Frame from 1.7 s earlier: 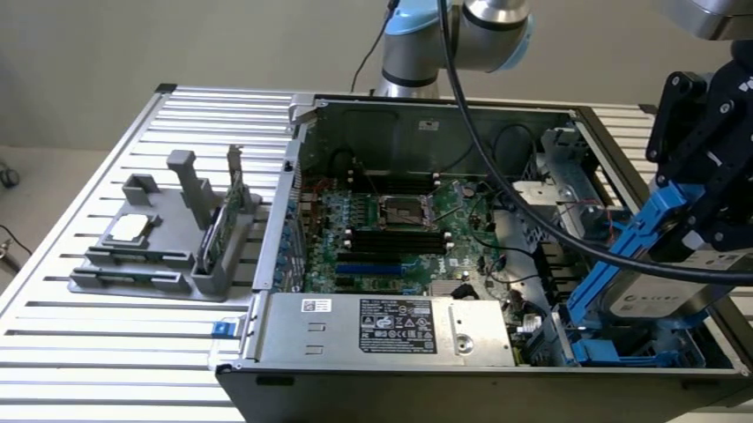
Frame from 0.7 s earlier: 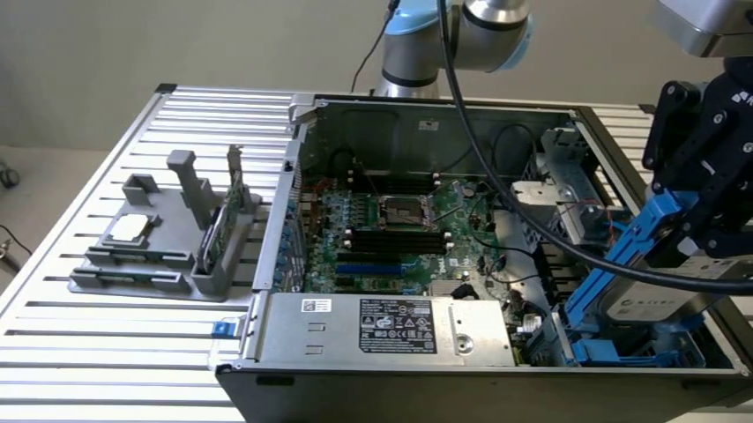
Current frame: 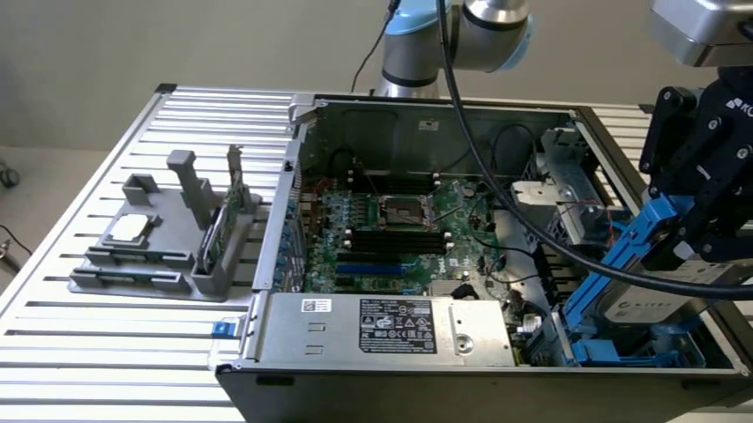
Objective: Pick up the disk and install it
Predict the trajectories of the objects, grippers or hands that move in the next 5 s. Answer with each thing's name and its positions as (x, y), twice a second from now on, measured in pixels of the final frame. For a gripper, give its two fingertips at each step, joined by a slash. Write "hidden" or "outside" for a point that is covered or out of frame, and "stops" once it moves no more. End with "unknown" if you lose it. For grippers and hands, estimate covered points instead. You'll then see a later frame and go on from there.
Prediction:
disk in blue caddy: (665, 269) (663, 271) (660, 274) (658, 276) (655, 278) (653, 280) (651, 281) (649, 283) (647, 284) (628, 307) (609, 330)
gripper: (637, 245)/(651, 270) (634, 247)/(649, 272) (632, 251)/(645, 275) (629, 253)/(642, 278) (626, 256)/(640, 281) (624, 256)/(637, 280) (622, 257)/(635, 282) (620, 259)/(633, 283) (617, 260)/(630, 284) (615, 262)/(627, 286) (612, 262)/(627, 290)

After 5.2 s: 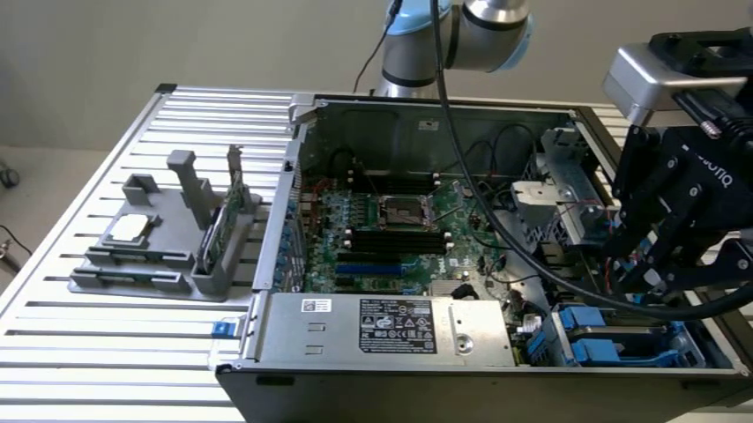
gripper: (611, 260)/(627, 292) (609, 258)/(626, 290) (610, 255)/(627, 286) (620, 257)/(635, 284) (635, 260)/(647, 282) stops

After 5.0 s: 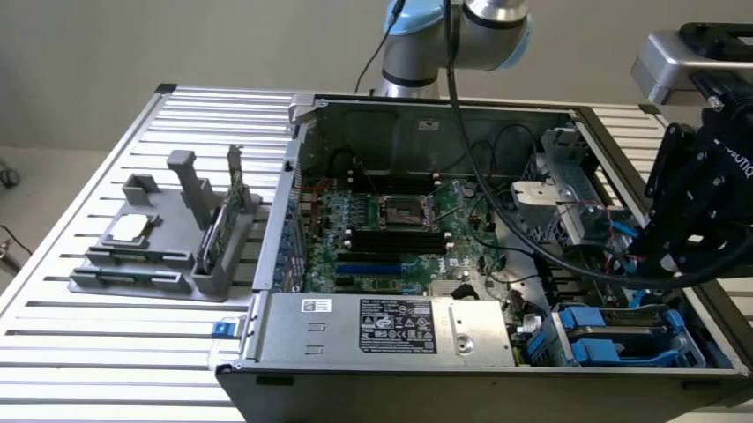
gripper: (637, 259)/(645, 281) (638, 260)/(643, 281) (639, 260)/(642, 280) (640, 260)/(641, 280) (641, 260)/(639, 279) (642, 261)/(638, 278) (644, 261)/(636, 277) (645, 261)/(635, 276) stops

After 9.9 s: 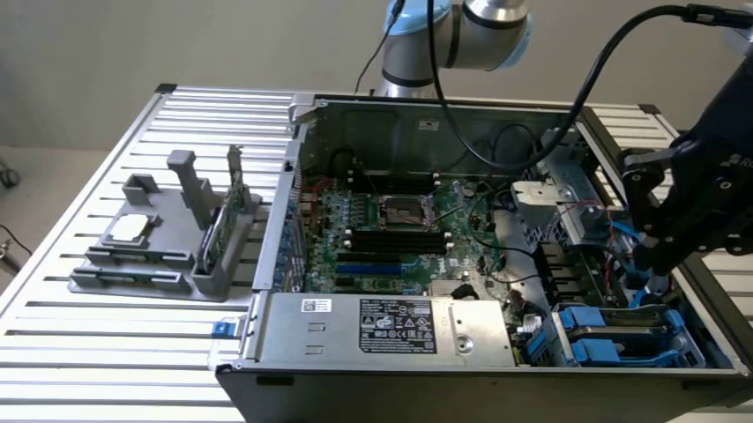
gripper: (650, 270)/(635, 266) (652, 270)/(638, 266) (657, 270)/(643, 265) (664, 269)/(650, 264) (674, 268)/(659, 263) (684, 268)/(669, 263) (688, 268)/(673, 263) (687, 270)/(672, 264) (685, 272)/(670, 266) stops

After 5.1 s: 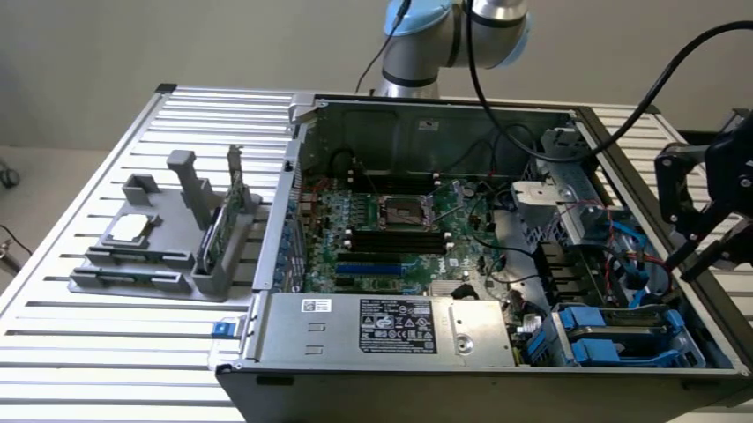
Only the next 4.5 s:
gripper: (680, 276)/(666, 268) (678, 278)/(665, 269) (678, 279)/(665, 270) (678, 281)/(666, 272) (679, 283)/(666, 273) (677, 286)/(665, 277) (676, 294)/(665, 285) (678, 298)/(667, 289) (677, 296)/(666, 287) (681, 304)/(670, 294)

